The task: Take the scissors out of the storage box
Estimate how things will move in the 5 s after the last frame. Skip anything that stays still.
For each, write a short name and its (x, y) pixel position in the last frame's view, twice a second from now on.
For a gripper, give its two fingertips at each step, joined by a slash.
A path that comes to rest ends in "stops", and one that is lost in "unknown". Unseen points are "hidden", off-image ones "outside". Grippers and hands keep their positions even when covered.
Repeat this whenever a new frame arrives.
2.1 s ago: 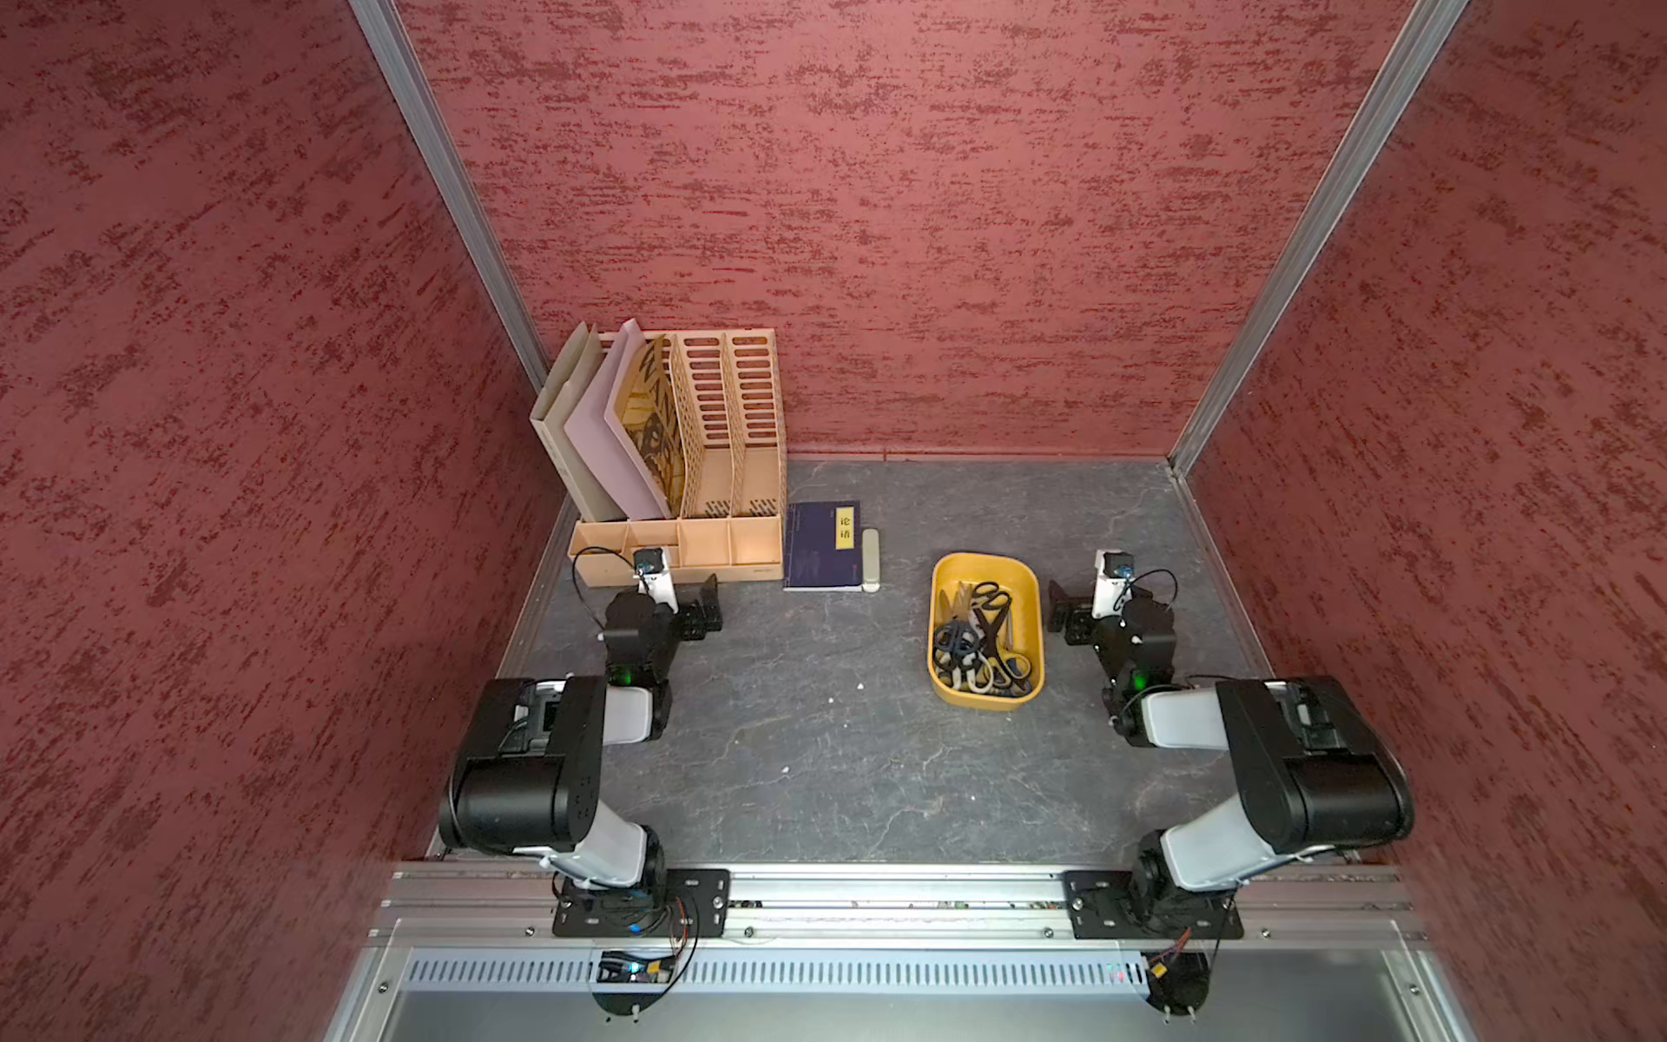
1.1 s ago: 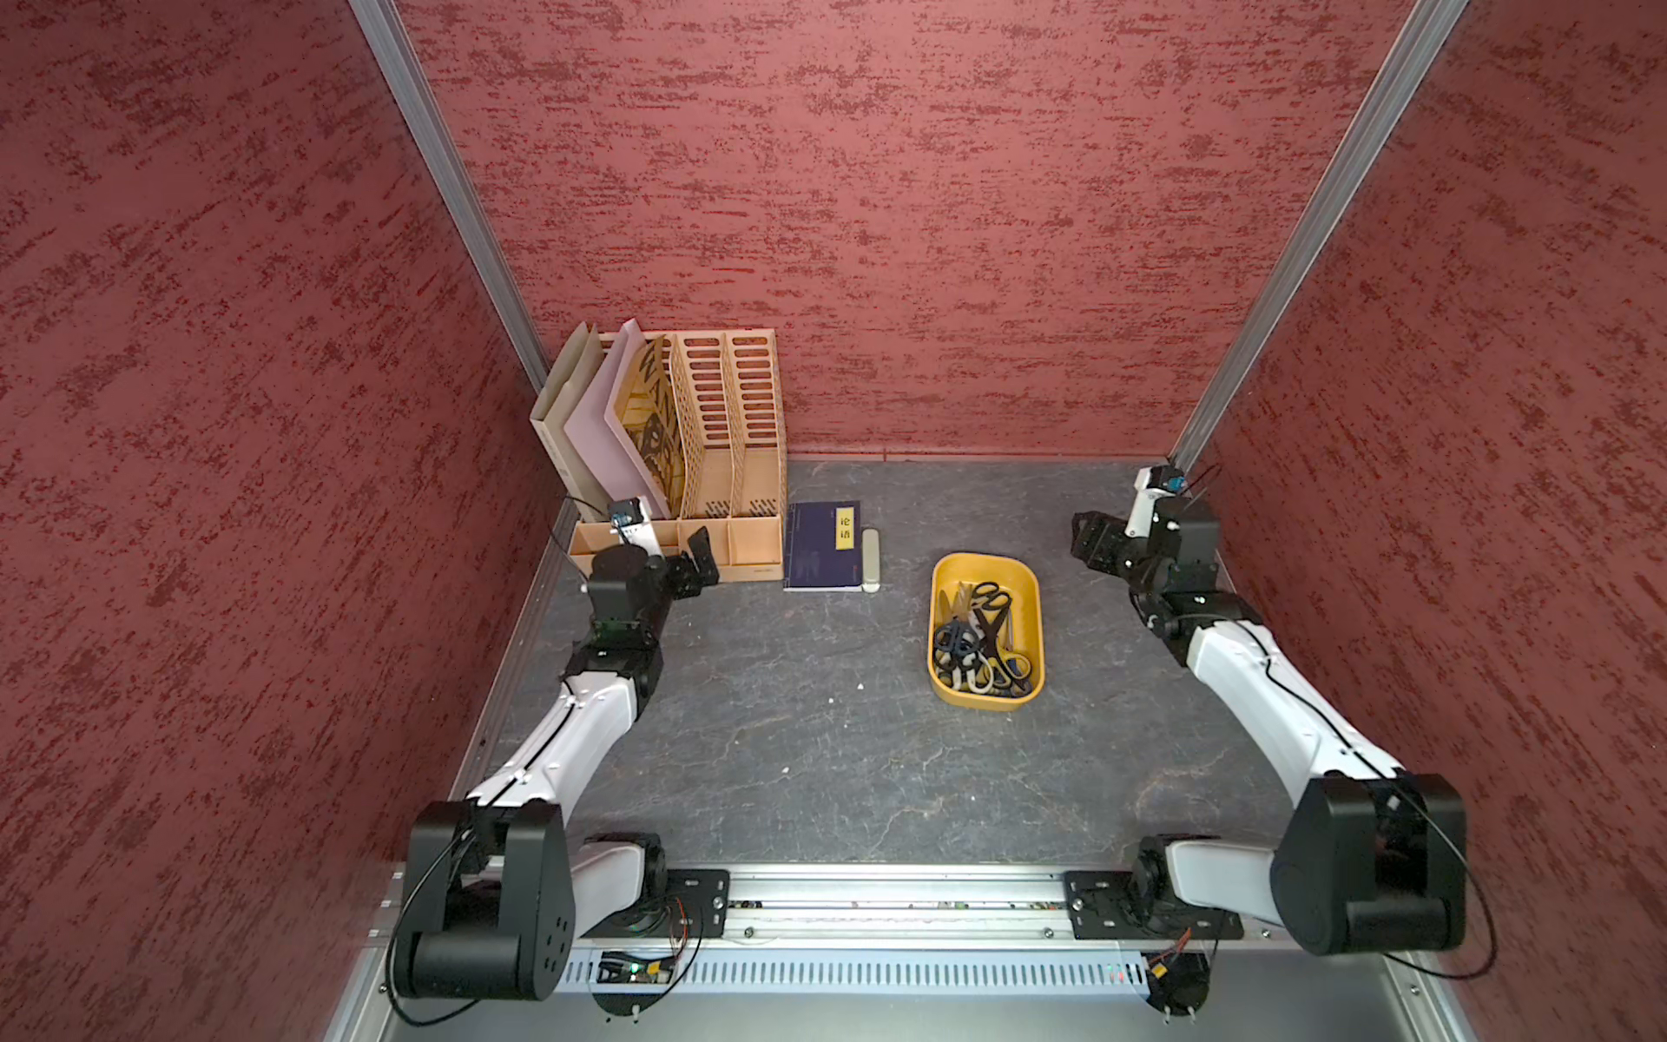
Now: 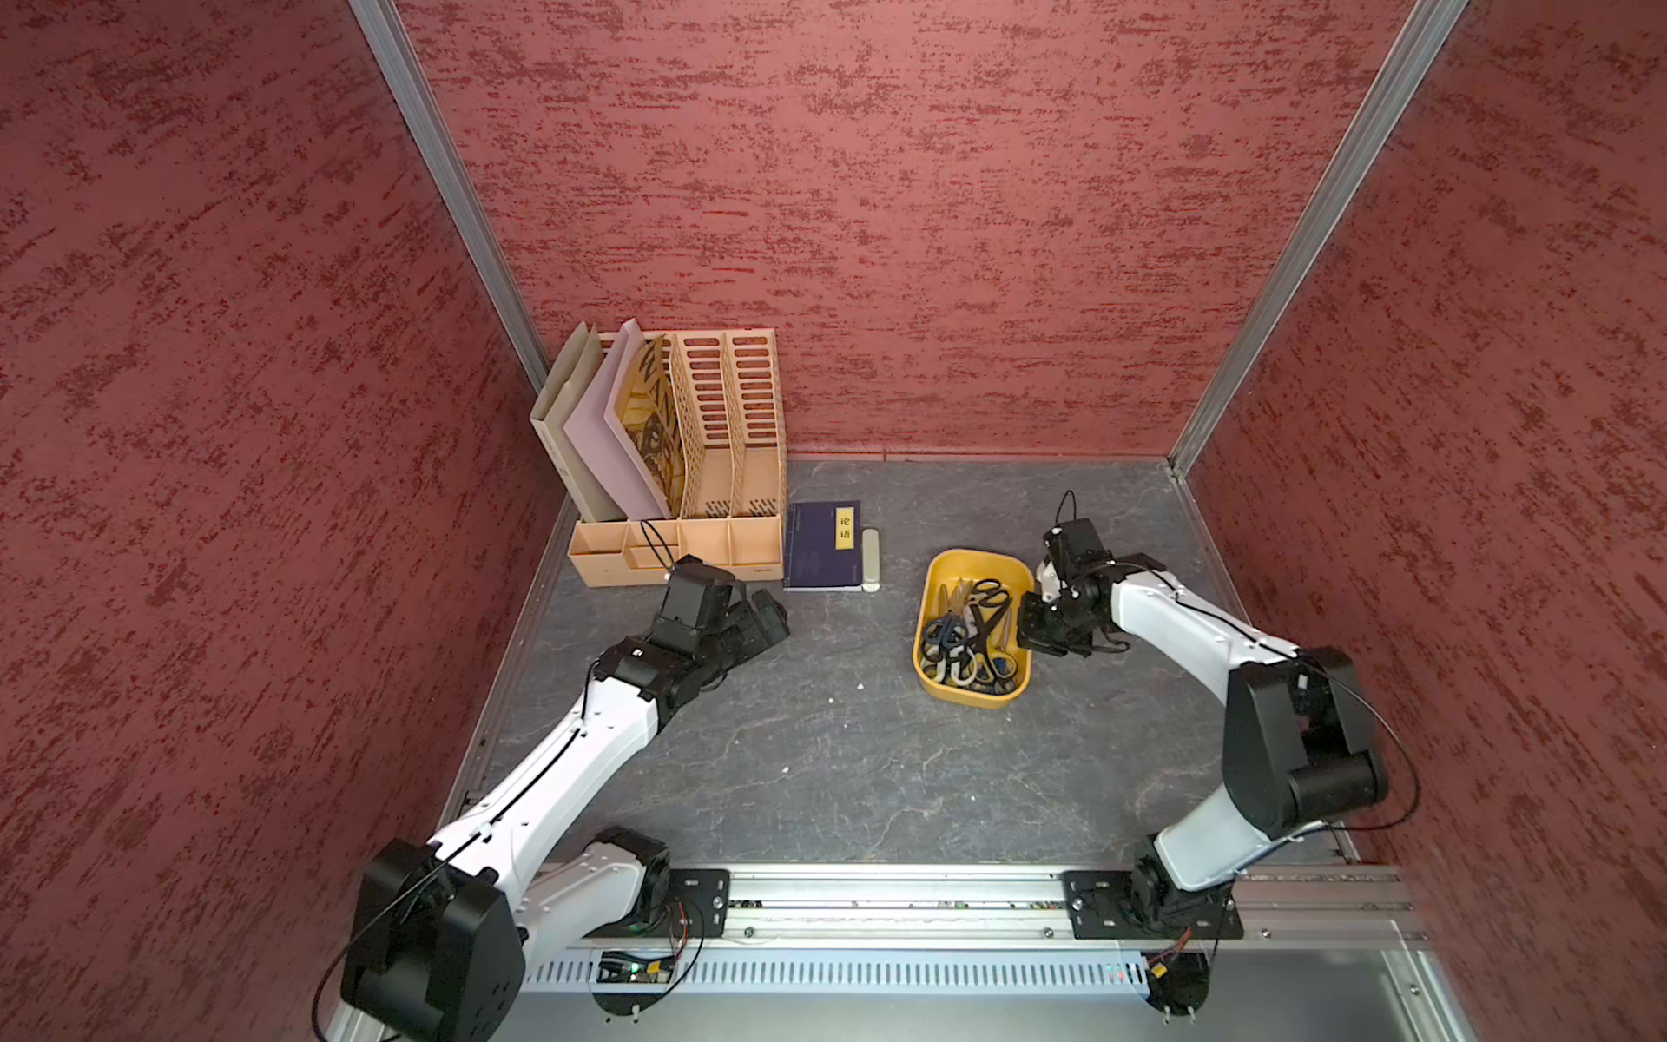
yellow storage box: (974, 625) (905, 669) (880, 681) stops
small blue-handled scissors: (948, 623) (875, 670) (849, 681) (847, 680) (847, 680) (847, 679) (847, 672) (856, 648) (901, 573) (930, 530) (933, 537)
small black-handled scissors: (943, 638) (874, 687) (849, 700) stops
cream kitchen scissors: (951, 643) (880, 692) (855, 702) stops
black and yellow scissors: (985, 649) (916, 688) (889, 700) stops
large all-black scissors: (972, 641) (899, 680) (872, 693) stops
robot's left gripper: (728, 643)/(783, 611) (723, 642)/(772, 602) (718, 666)/(765, 623) (730, 674)/(777, 631) (723, 674)/(770, 631) (719, 678)/(768, 636) (716, 679)/(766, 638) (715, 677)/(764, 636) (732, 650)/(783, 613) (737, 648)/(789, 616) (729, 665)/(782, 631)
robot's right gripper: (1019, 643)/(1022, 644) (958, 704)/(962, 704) (913, 677)/(933, 679) (868, 690)/(887, 689) (855, 700)/(872, 699) (850, 686)/(871, 686) (864, 688)/(869, 689) (871, 667)/(875, 666) (927, 563)/(931, 561) (949, 532)/(952, 531) (949, 544)/(953, 543)

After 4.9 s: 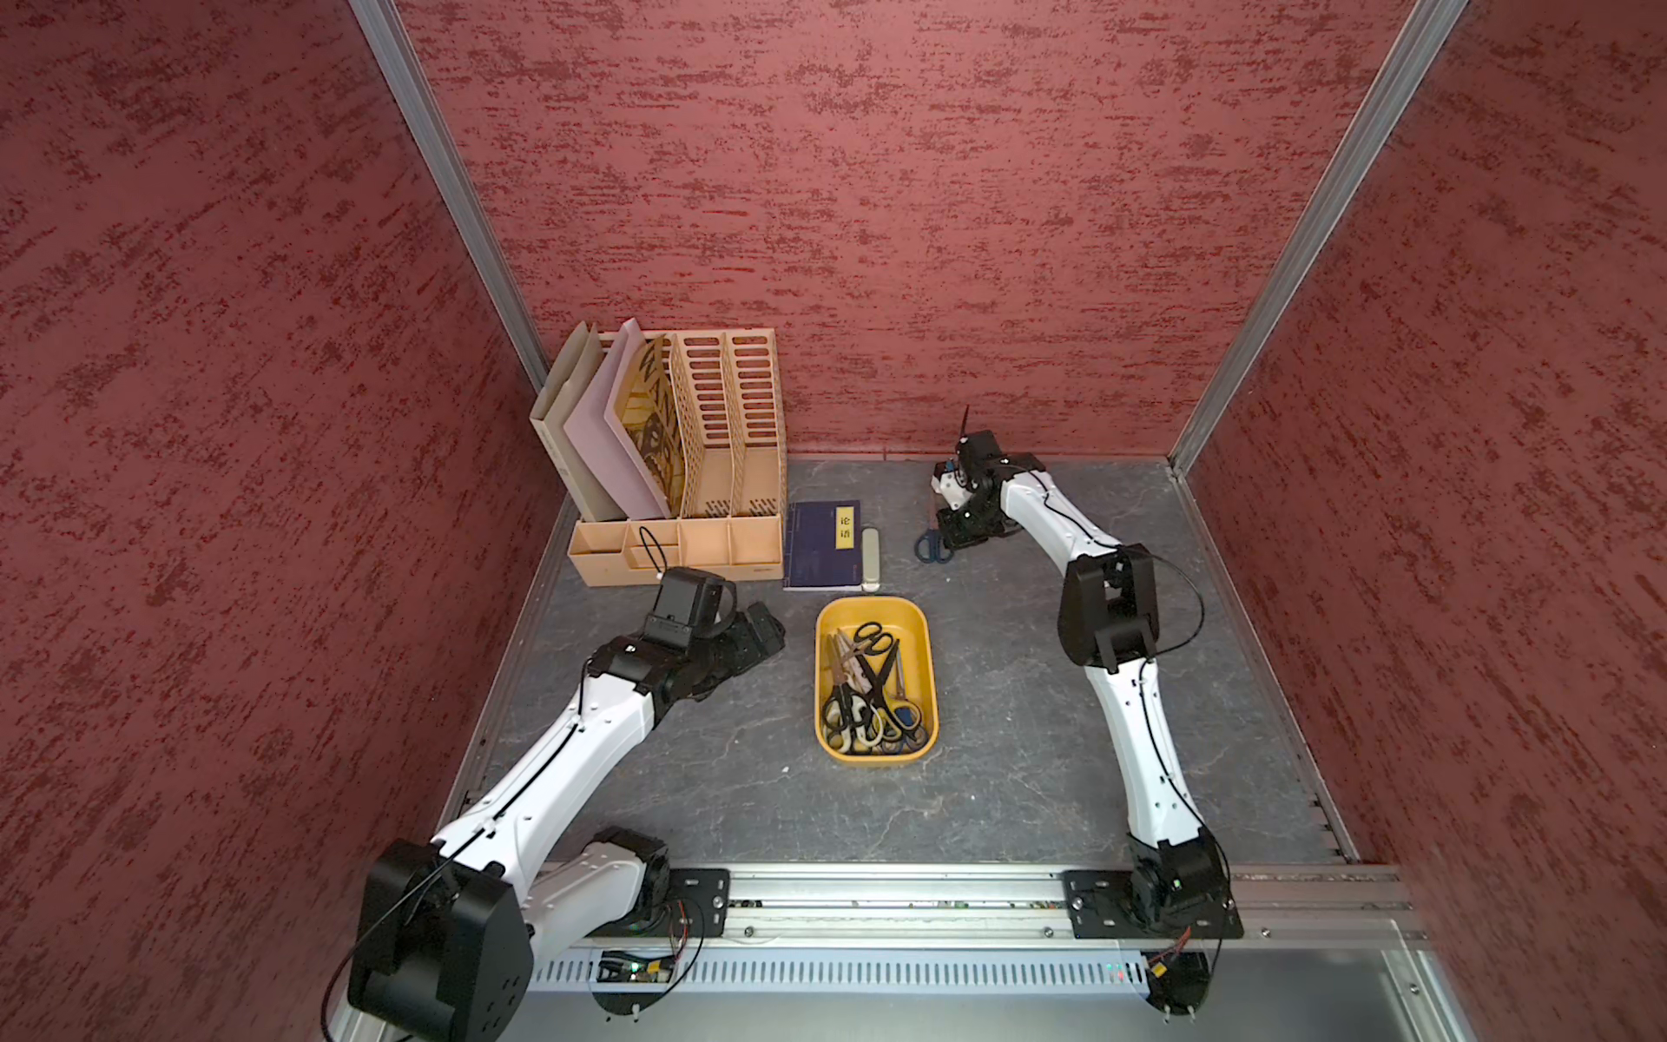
small black-handled scissors: (847, 698) (847, 698) (847, 698) (847, 698) (847, 698) (847, 696) (849, 690) (886, 646) (926, 593) (966, 539) (977, 537)
robot's right gripper: (949, 543)/(952, 542) (945, 540)/(960, 539) (898, 603)/(915, 602) (863, 698)/(880, 693) (856, 710)/(871, 704) (865, 704)/(870, 702) (876, 692)/(880, 690) (930, 611)/(933, 610) (987, 549)/(990, 549) stops

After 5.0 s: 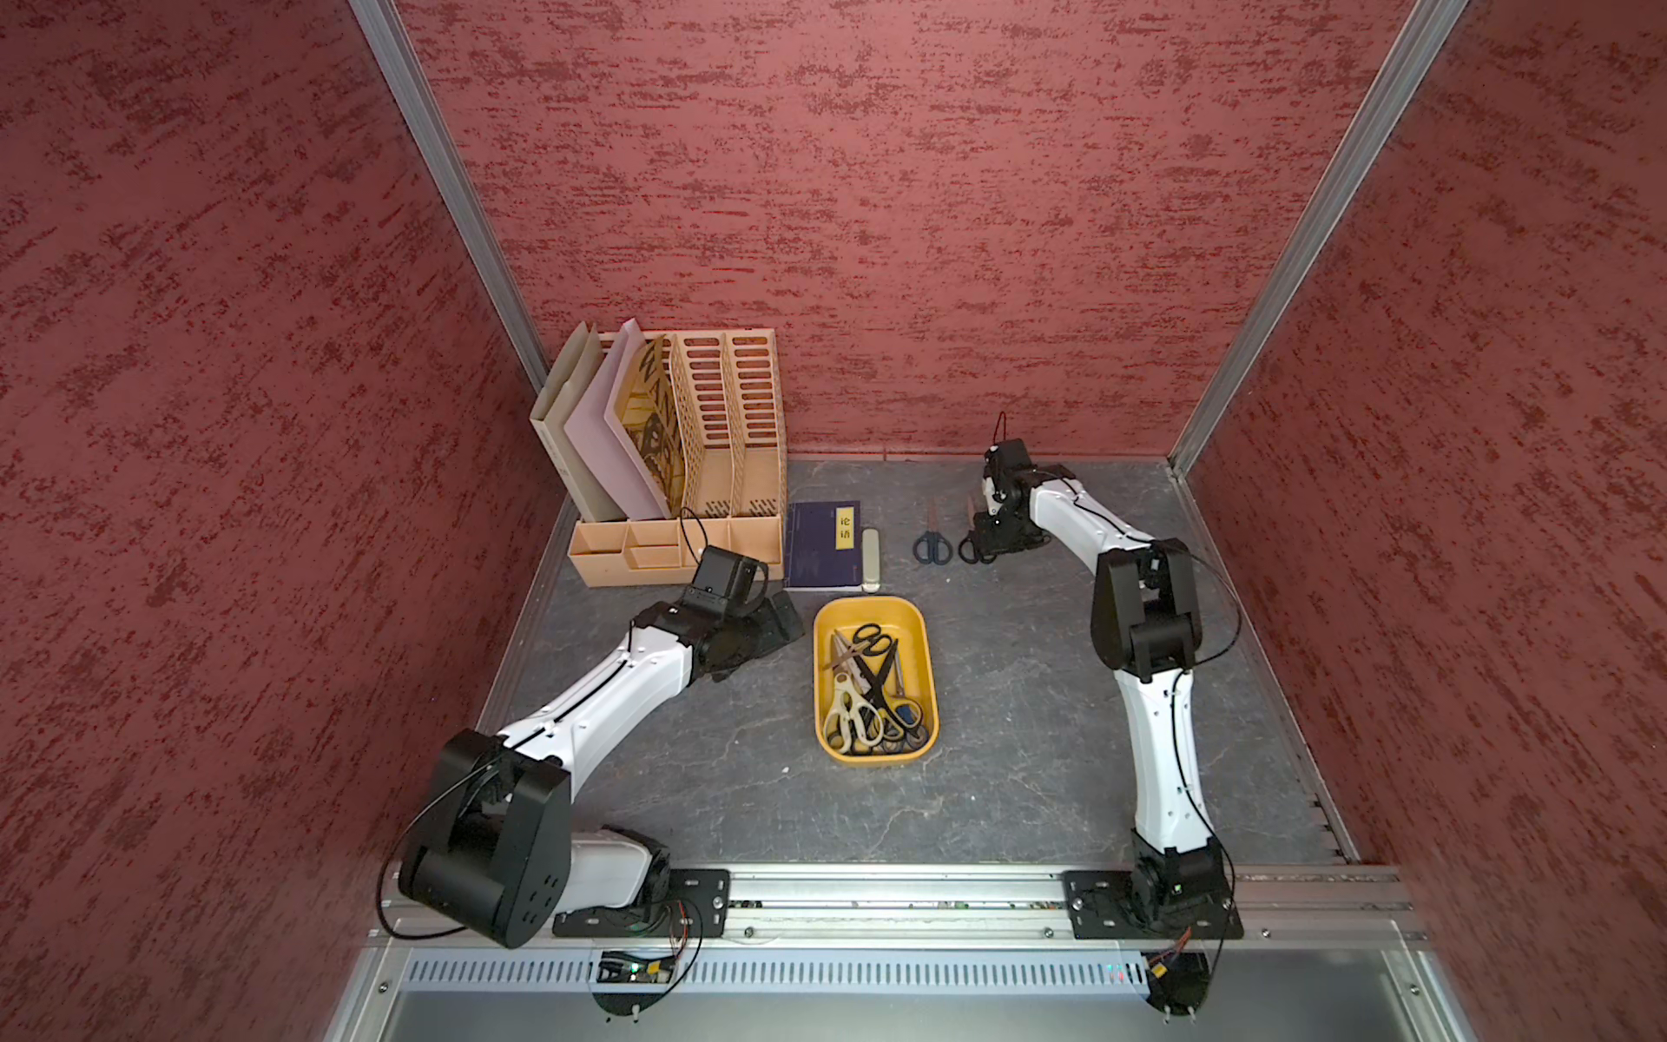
cream kitchen scissors: (852, 701) (852, 701) (852, 701) (852, 701) (852, 701) (852, 701) (852, 701) (849, 682) (876, 617) (979, 552) (1010, 533)
robot's left gripper: (744, 650)/(799, 622) (745, 652)/(800, 623) (754, 654)/(809, 625) (749, 678)/(803, 647) (739, 690)/(793, 658) (738, 691)/(792, 657) (734, 690)/(789, 656) (734, 686)/(788, 652) (734, 677)/(789, 643) (751, 648)/(807, 620) (742, 643)/(796, 613)
robot's right gripper: (999, 545)/(1002, 544) (982, 537)/(1003, 538) (899, 644)/(919, 643) (866, 712)/(884, 706) (871, 723)/(887, 716) (874, 720)/(881, 716) (884, 718)/(886, 717) (885, 697)/(888, 695) (905, 641)/(908, 640) (1006, 572)/(1009, 571) (1044, 544)/(1046, 544)

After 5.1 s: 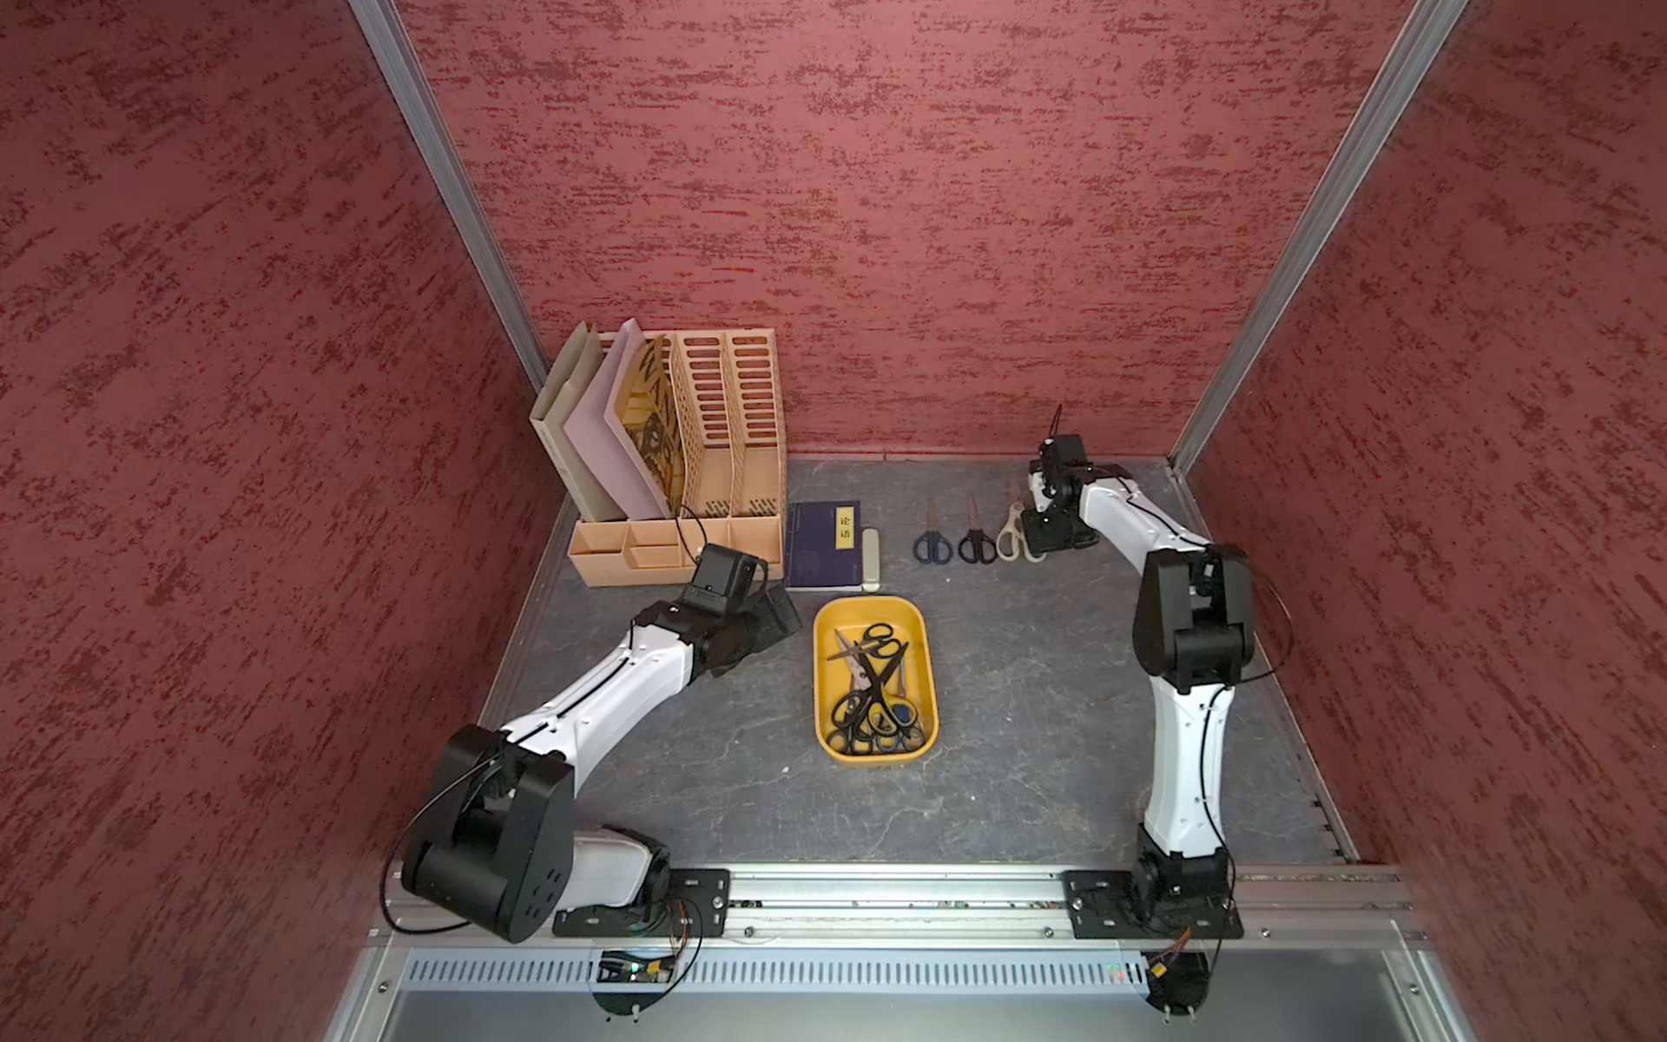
black and yellow scissors: (886, 698) (886, 698) (886, 698) (886, 698) (886, 698) (886, 698) (886, 698) (886, 698) (885, 698) (882, 693) (897, 647)
robot's right gripper: (1047, 542)/(1049, 542) (1052, 547)/(1054, 547) (1037, 541)/(1054, 540) (931, 590)/(948, 591) (883, 686)/(903, 682) (875, 726)/(897, 717) (876, 721)/(898, 710) (877, 722)/(894, 712) (882, 722)/(892, 716) (880, 723)/(888, 718) (880, 704)/(890, 700)

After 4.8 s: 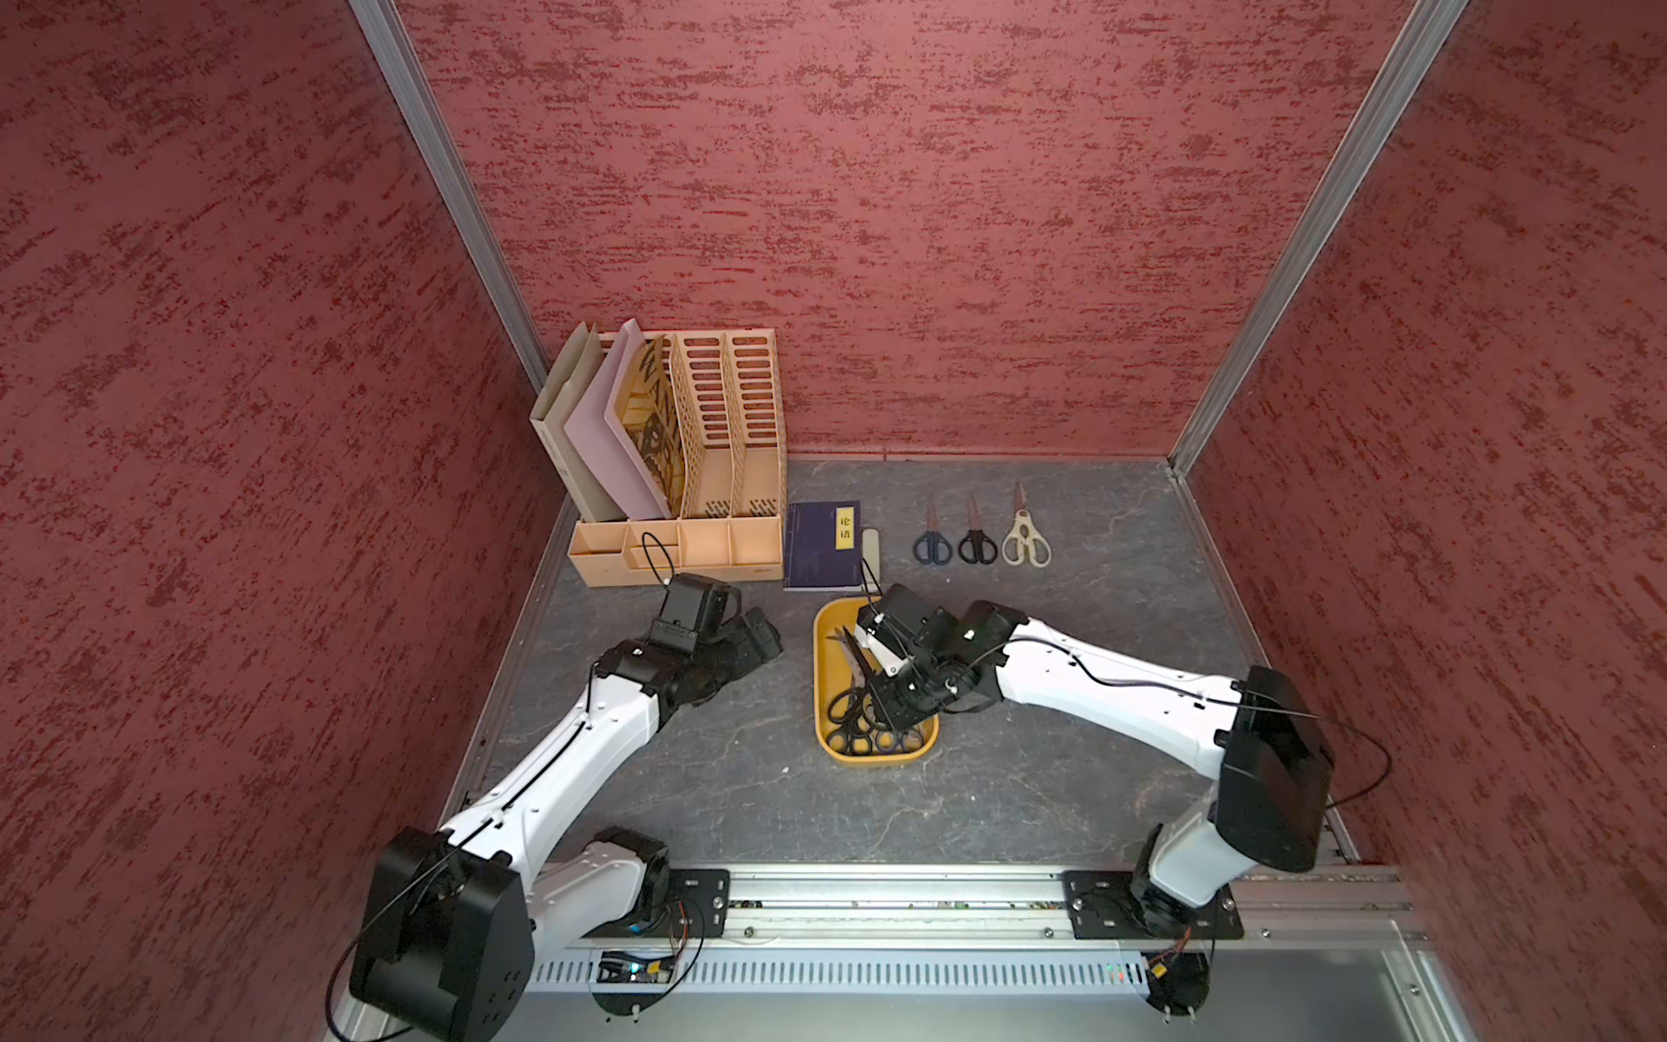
black and yellow scissors: (878, 683) (935, 576) (1055, 542) (1076, 537) stops
robot's right gripper: (879, 717)/(888, 712) (938, 599)/(947, 596) (1052, 558)/(1062, 557) (1077, 550)/(1085, 550) (1073, 550)/(1085, 550) (1069, 530)/(1089, 531) (960, 599)/(979, 601) (889, 697)/(909, 698) (874, 732)/(894, 733) (862, 714)/(879, 716) (873, 719)/(883, 720)

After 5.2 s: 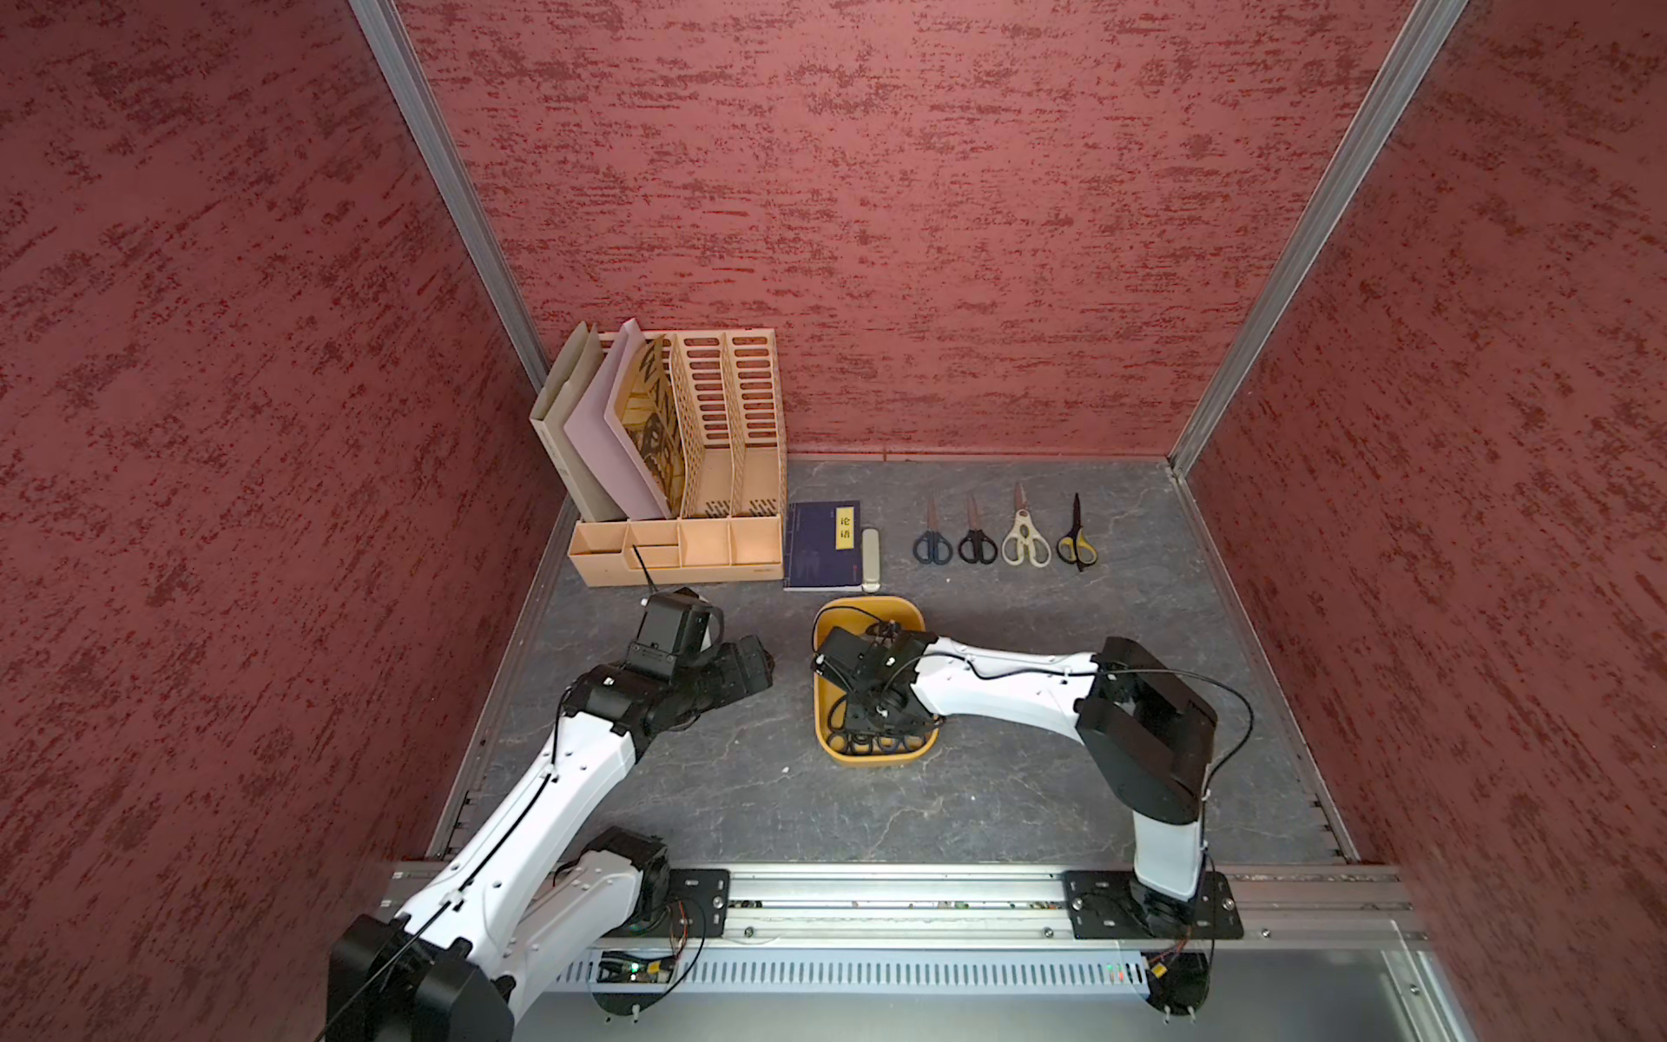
yellow storage box: (875, 680) (875, 680) (875, 680) (875, 680) (875, 680) (875, 680) (875, 681) (854, 684) (830, 686) (817, 687) (813, 685)
large all-black scissors: (867, 693) (857, 677) (917, 615) (959, 630) stops
robot's left gripper: (711, 686)/(771, 662) (713, 686)/(772, 661) (745, 656)/(802, 632) (770, 646)/(828, 623) (778, 647)/(825, 632) (795, 652)/(833, 648) (817, 661)/(823, 661) (802, 667)/(807, 667) (766, 668)/(771, 668) (757, 672)/(763, 671) (751, 669)/(756, 668)
robot's right gripper: (876, 720)/(880, 720) (873, 699)/(877, 699) (940, 635)/(944, 634) (978, 644)/(981, 643) (964, 652)/(967, 651) (958, 649)/(974, 644) (972, 619)/(988, 617) (892, 711)/(906, 708) (835, 741)/(860, 737) (833, 749)/(859, 749) (824, 737)/(847, 737)

